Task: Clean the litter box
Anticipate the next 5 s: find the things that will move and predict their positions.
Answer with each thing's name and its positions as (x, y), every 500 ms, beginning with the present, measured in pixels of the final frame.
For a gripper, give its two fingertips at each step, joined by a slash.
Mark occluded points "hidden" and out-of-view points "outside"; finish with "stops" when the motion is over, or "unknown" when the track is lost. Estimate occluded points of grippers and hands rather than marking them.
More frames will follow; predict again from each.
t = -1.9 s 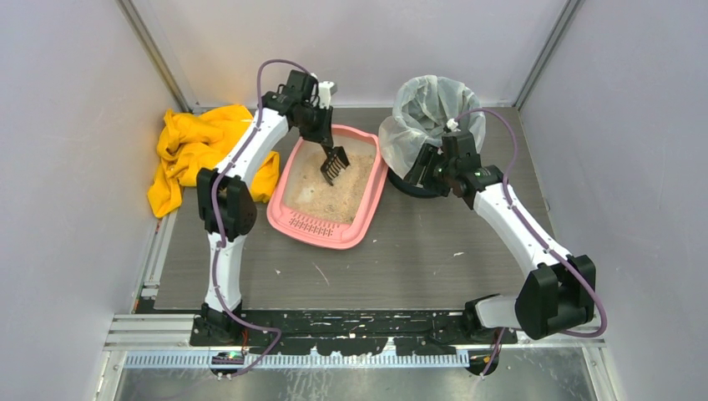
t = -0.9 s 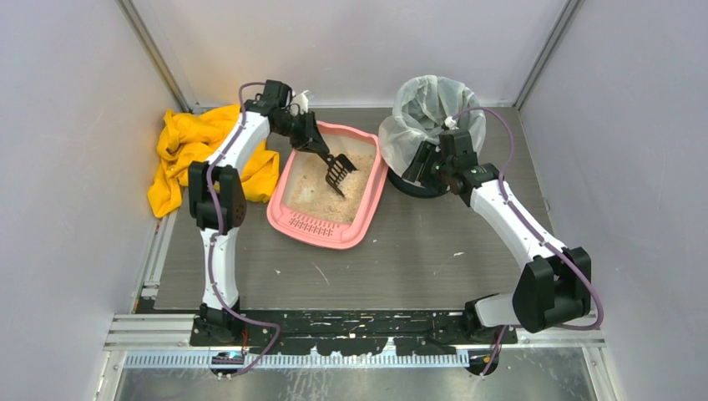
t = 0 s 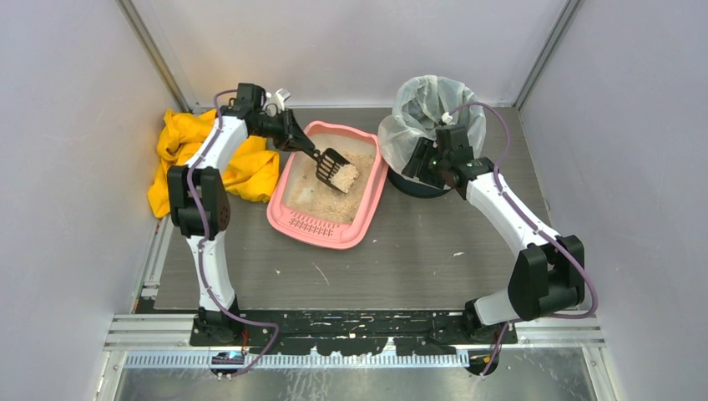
black slotted litter scoop: (329, 164) (319, 153) (329, 158) (341, 157) (343, 160) (342, 166) (341, 170) (335, 163) (324, 154) (313, 142) (310, 141)
small beige litter clump: hidden (355, 174) (356, 174) (361, 170) (361, 174) (359, 179) (357, 183) (350, 174) (341, 161) (332, 145) (329, 142)
robot's left gripper: (313, 148)/(314, 147) (302, 136)/(303, 135) (316, 146)/(318, 145) (328, 146)/(330, 145) (335, 152)/(337, 150) (332, 152)/(333, 151) (326, 156)/(328, 155) (317, 149)/(318, 148) (308, 138)/(309, 137) (288, 132)/(288, 130) (288, 129)/(289, 127)

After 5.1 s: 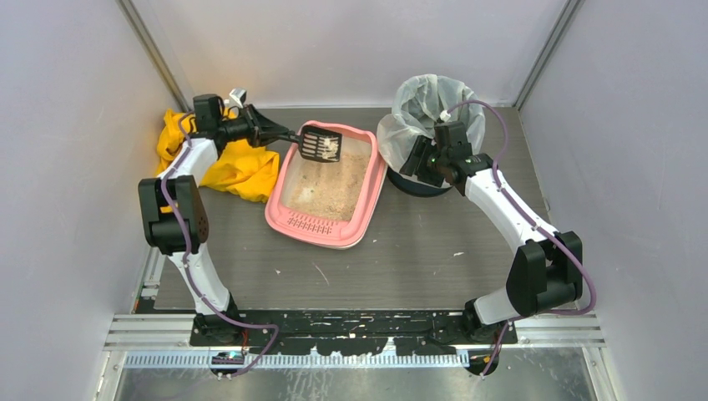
black slotted litter scoop: (310, 142) (316, 148) (318, 138) (319, 129) (328, 107) (347, 92) (367, 80) (394, 79) (406, 87) (414, 100) (423, 98)
small beige litter clump: (329, 143) (336, 151) (337, 141) (337, 132) (347, 109) (365, 92) (385, 79) (412, 83) (420, 98) (425, 120) (437, 122)
robot's left gripper: (287, 133)/(288, 131) (294, 138)/(294, 135) (296, 134)/(296, 131) (296, 118)/(296, 116) (304, 97)/(305, 95) (317, 87)/(317, 84) (344, 73)/(345, 70) (372, 68)/(373, 67) (386, 75)/(387, 75) (396, 85)/(397, 87) (405, 88)/(406, 90)
robot's right gripper: (402, 171)/(418, 178) (399, 173)/(416, 179) (399, 172)/(415, 178) (397, 170)/(414, 176) (393, 169)/(409, 174) (393, 164)/(409, 168) (397, 140)/(414, 144) (450, 124)/(468, 133) (448, 131)/(465, 141) (450, 140)/(468, 148) (447, 144)/(464, 152)

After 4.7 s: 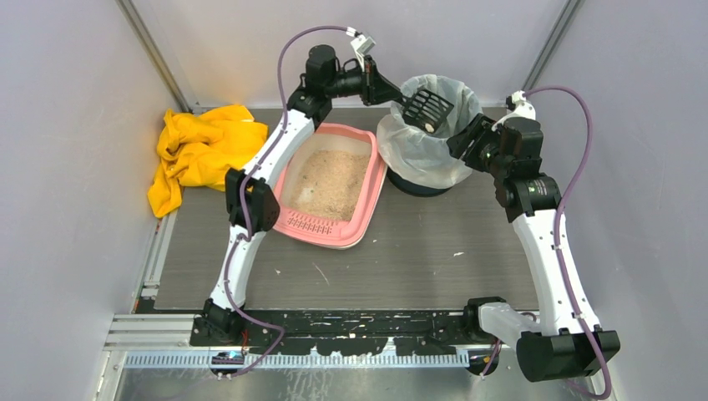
black slotted litter scoop: (418, 106) (425, 94) (419, 81) (359, 62) (323, 129) (315, 175) (318, 169) (329, 166) (338, 168) stops
small beige litter clump: (429, 127) (441, 120) hidden hidden hidden hidden hidden hidden hidden hidden hidden
robot's left gripper: (400, 91)/(401, 93) (406, 80)/(407, 82) (397, 68)/(398, 70) (321, 43)/(323, 44) (300, 116)/(302, 116) (299, 162)/(301, 162) (303, 150)/(305, 149) (322, 151)/(324, 151) (332, 157)/(334, 157) (330, 161)/(331, 160) (325, 158)/(327, 157)
robot's right gripper: (450, 140)/(468, 148) (445, 145)/(463, 153) (443, 148)/(460, 155) (434, 154)/(450, 162) (427, 154)/(443, 161) (424, 156)/(440, 165) (424, 161)/(440, 170) (424, 164)/(440, 173) (424, 168)/(440, 177) stops

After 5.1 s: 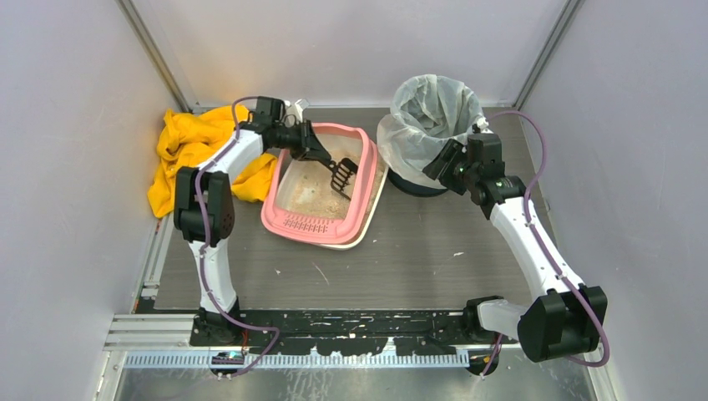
black slotted litter scoop: (337, 171) (331, 170) (324, 169) (321, 170) (319, 171) (318, 172) (318, 172) (316, 173) (314, 161) (313, 150) (311, 159)
small beige litter clump: hidden hidden (335, 172) (333, 173) (330, 175) (329, 175) (329, 175) (327, 177) (328, 162) (330, 148) (330, 159)
robot's left gripper: (329, 158)/(330, 157) (319, 163)/(321, 162) (304, 152)/(306, 151) (301, 153)/(302, 151) (299, 158)/(300, 156) (298, 157)/(299, 156) (298, 157)/(299, 156) (296, 158)/(298, 157) (288, 139)/(289, 138) (290, 142)/(290, 140) (289, 151)/(290, 149)
robot's right gripper: (425, 170)/(440, 179) (428, 169)/(444, 177) (390, 160)/(408, 164) (354, 137)/(371, 139) (334, 146)/(350, 147) (344, 151)/(361, 152) (352, 155)/(369, 155) (353, 153)/(371, 154) (352, 148)/(370, 150) (352, 147)/(370, 148) (353, 142)/(372, 144)

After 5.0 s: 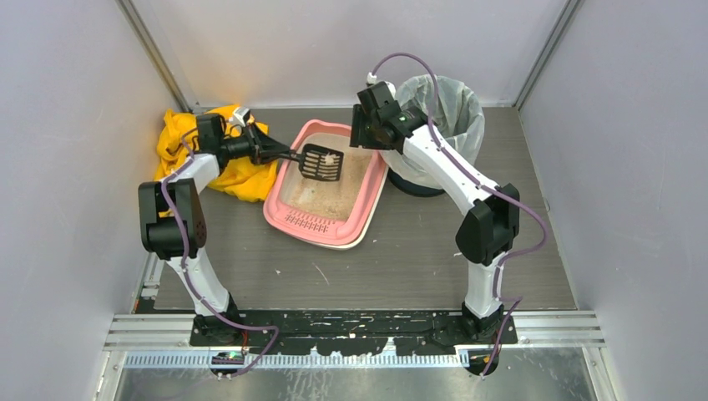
black slotted litter scoop: (311, 160) (309, 153) (317, 124) (349, 93) (386, 87) (413, 100) (385, 105) (355, 108) (335, 134) (331, 182) (326, 184)
small beige litter clump: (330, 160) (326, 152) (336, 122) (368, 92) (404, 87) (428, 115) hidden hidden hidden hidden hidden
robot's left gripper: (289, 151)/(290, 149) (287, 143)/(287, 141) (294, 111)/(294, 109) (325, 85)/(325, 83) (364, 74)/(364, 72) (393, 86)/(394, 87) (404, 81)/(406, 82) (351, 58)/(353, 58) (314, 143)/(317, 143) (319, 166)/(321, 165) (294, 172)/(321, 167)
robot's right gripper: (353, 143)/(372, 144) (365, 122)/(384, 124) (399, 119)/(418, 124) (423, 118)/(441, 124) (435, 134)/(454, 140) (448, 146)/(467, 153) (448, 157)/(466, 164) (442, 162)/(460, 170) (434, 162)/(450, 169) (433, 161)/(449, 169) (429, 163)/(445, 170)

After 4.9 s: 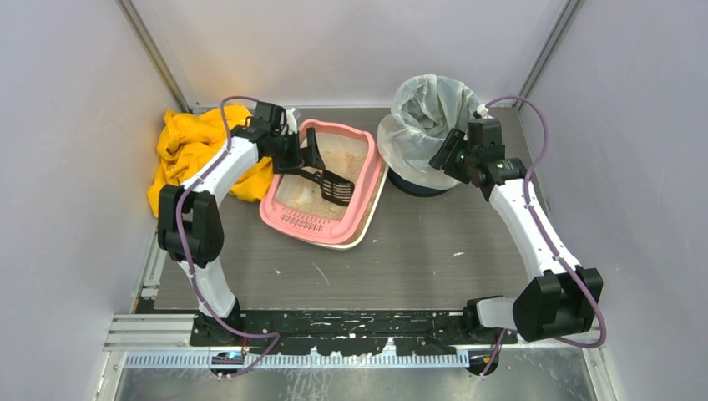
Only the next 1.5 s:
robot's left gripper: (298, 172)/(324, 167) (294, 165)/(321, 161) (307, 150)/(334, 148) (285, 136)/(316, 136)

